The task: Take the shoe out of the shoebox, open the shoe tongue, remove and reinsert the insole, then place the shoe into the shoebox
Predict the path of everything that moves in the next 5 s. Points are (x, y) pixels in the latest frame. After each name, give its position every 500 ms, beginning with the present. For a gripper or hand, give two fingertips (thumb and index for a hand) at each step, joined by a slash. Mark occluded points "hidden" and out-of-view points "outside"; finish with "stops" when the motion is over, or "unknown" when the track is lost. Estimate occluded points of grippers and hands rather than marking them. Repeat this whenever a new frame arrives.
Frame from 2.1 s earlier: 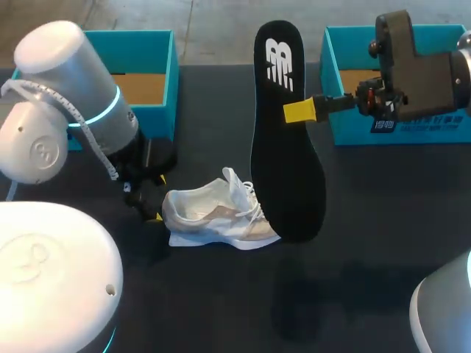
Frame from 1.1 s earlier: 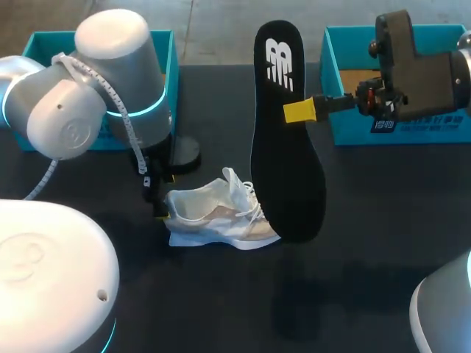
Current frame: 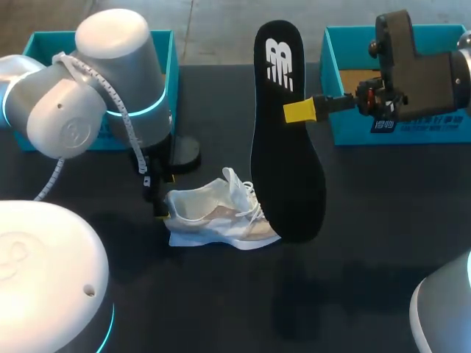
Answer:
robot's left gripper: (168, 183)/(166, 216) (170, 183)/(166, 216) (176, 181)/(172, 213) (187, 174)/(184, 207) (199, 165)/(197, 199) (217, 165)/(213, 196) (227, 176)/(224, 203) (225, 190)/(224, 200) (221, 182)/(219, 209) (223, 192)/(222, 201) (226, 190)/(224, 194)

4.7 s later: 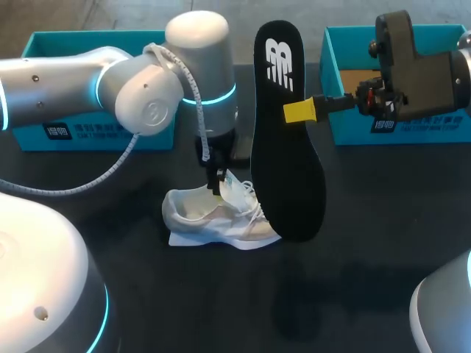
white and beige sneaker: (222, 215) (216, 211) (213, 198) (216, 197) (217, 195) (221, 190) (228, 185) (240, 180) (249, 184) (248, 193) (248, 191)
robot's left gripper: (224, 194)/(223, 198) (223, 188)/(220, 192) (220, 180)/(215, 182) (222, 178)/(216, 179) (223, 177)/(217, 178) (228, 170)/(222, 171) (238, 165)/(232, 164) (251, 160)/(245, 158) (262, 169)/(256, 168) (260, 184)/(254, 183) (261, 182)/(255, 181)

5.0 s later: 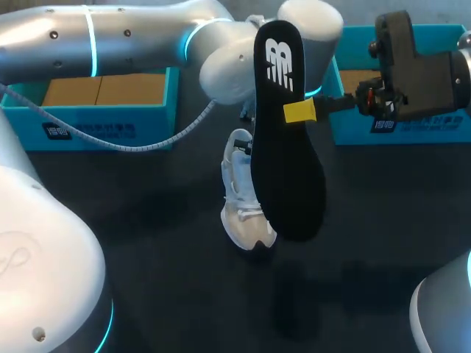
white and beige sneaker: (248, 191) (245, 189) (251, 186) (252, 177) (255, 152) (246, 152) (236, 152) (234, 149) (232, 147) (208, 140) (239, 178)
hand on the left: outside outside outside outside outside outside outside outside (232, 134)/(219, 140) (208, 119)/(194, 129) (258, 154)/(246, 163)
robot's left gripper: (261, 182)/(255, 181) (258, 178)/(251, 177) (267, 176)/(260, 174) (266, 173)/(260, 172) (263, 126)/(255, 126) (252, 120)/(244, 121) (242, 111)/(235, 114) (234, 108)/(228, 112) (234, 108)/(227, 112) (234, 109)/(227, 113) (242, 102)/(220, 117)

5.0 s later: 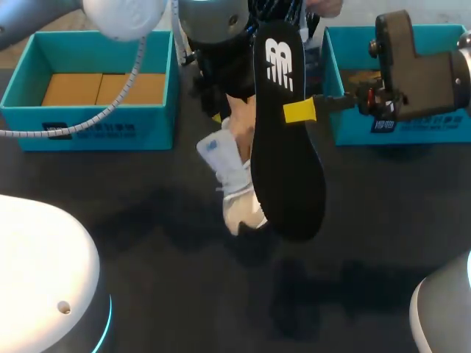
white and beige sneaker: (239, 178) (222, 194) (205, 210) stops
hand on the left: (258, 154)/(246, 163) (228, 171)/(219, 180) (198, 187)/(192, 198) (204, 152)/(192, 170) (268, 54)/(261, 65) outside outside outside outside outside outside
hand on the right: (306, 1)/(308, 7) (298, 1)/(298, 8) (290, 1)/(288, 8) outside outside outside outside outside outside outside outside
robot's left gripper: (242, 102)/(220, 117) (247, 98)/(213, 122) (247, 98)/(213, 122) (247, 98)/(213, 122) (247, 98)/(213, 122) (244, 98)/(212, 123) (217, 107)/(198, 143) (197, 132)/(183, 168) (190, 150)/(179, 185) (190, 158)/(181, 191) (204, 160)/(196, 192)

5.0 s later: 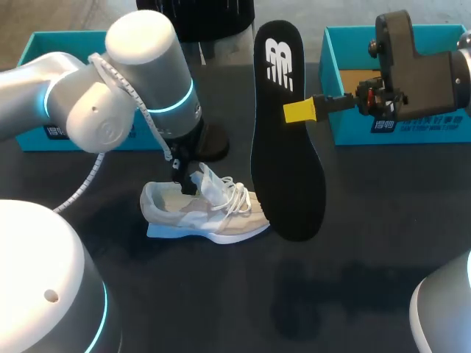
white and beige sneaker: (205, 210) (205, 210) (205, 210) (206, 209) (207, 207) (205, 189) (210, 174) (216, 167) (223, 168) (233, 184) (232, 194)
robot's left gripper: (204, 160)/(196, 192) (210, 170)/(205, 190) (210, 168)/(206, 191) (204, 174)/(202, 190) (205, 182)/(205, 184) (204, 165)/(203, 167) (212, 149)/(210, 150) (226, 145)/(223, 145) (235, 150)/(232, 150) (244, 165)/(242, 165) (240, 172)/(237, 171)

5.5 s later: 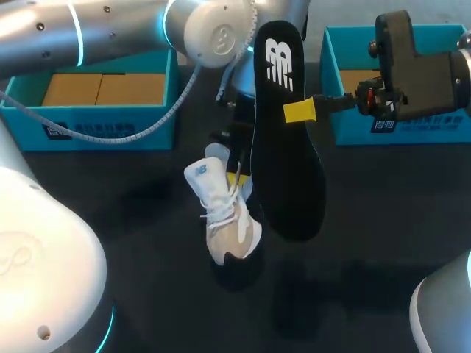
white and beige sneaker: (228, 204) (227, 214) (233, 219) stops
black insole with white logo: (286, 136) (286, 136) (286, 136) (286, 136) (286, 136) (287, 135) (288, 133) (300, 101) (310, 74) (315, 56) (321, 38)
robot's left gripper: (235, 185)/(233, 185) (238, 198)/(236, 198) (246, 203)/(240, 202) (267, 183)/(233, 185) (277, 137)/(238, 148) (279, 93)/(242, 112) (276, 48)/(246, 75) (273, 33)/(249, 66) (270, 34)/(248, 67) (270, 34)/(247, 66) (266, 25)/(247, 61)
robot's right gripper: (285, 115)/(285, 115) (285, 115)/(285, 115) (285, 115)/(285, 115) (285, 115)/(285, 115) (285, 115)/(285, 115) (285, 115)/(285, 115) (285, 115)/(285, 115) (301, 87)/(301, 87) (324, 30)/(325, 30) (331, 21)/(331, 21) (329, 20)/(329, 20)

